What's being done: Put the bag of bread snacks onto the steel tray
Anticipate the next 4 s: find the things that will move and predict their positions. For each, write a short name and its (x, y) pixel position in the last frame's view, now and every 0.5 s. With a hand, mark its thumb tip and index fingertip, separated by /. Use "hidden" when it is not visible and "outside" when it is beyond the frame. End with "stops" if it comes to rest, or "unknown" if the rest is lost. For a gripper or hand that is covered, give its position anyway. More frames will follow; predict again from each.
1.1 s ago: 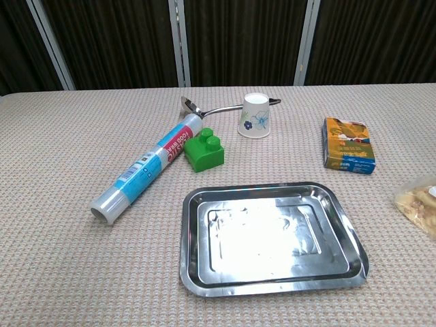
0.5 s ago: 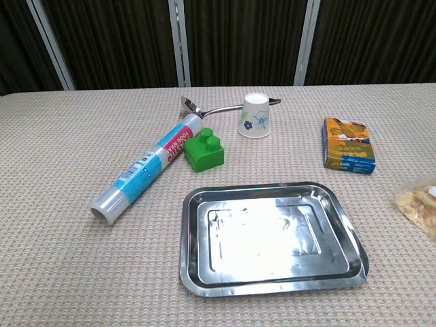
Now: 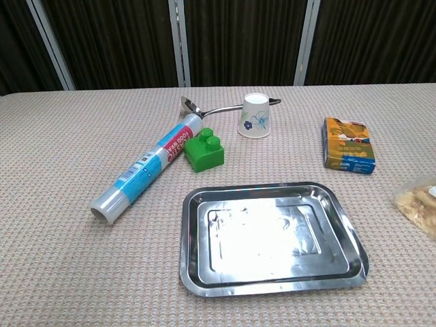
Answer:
bag of bread snacks: (428, 208) (428, 208) (428, 208) (428, 211) (430, 219) (435, 218) (397, 204) (310, 204) (257, 227)
robot hand: outside outside (435, 233)/(416, 153) (435, 243)/(407, 168) (435, 244)/(401, 187) (433, 233)/(420, 195) (381, 214)/(365, 176) (282, 213)/(263, 172) (270, 213)/(232, 151)

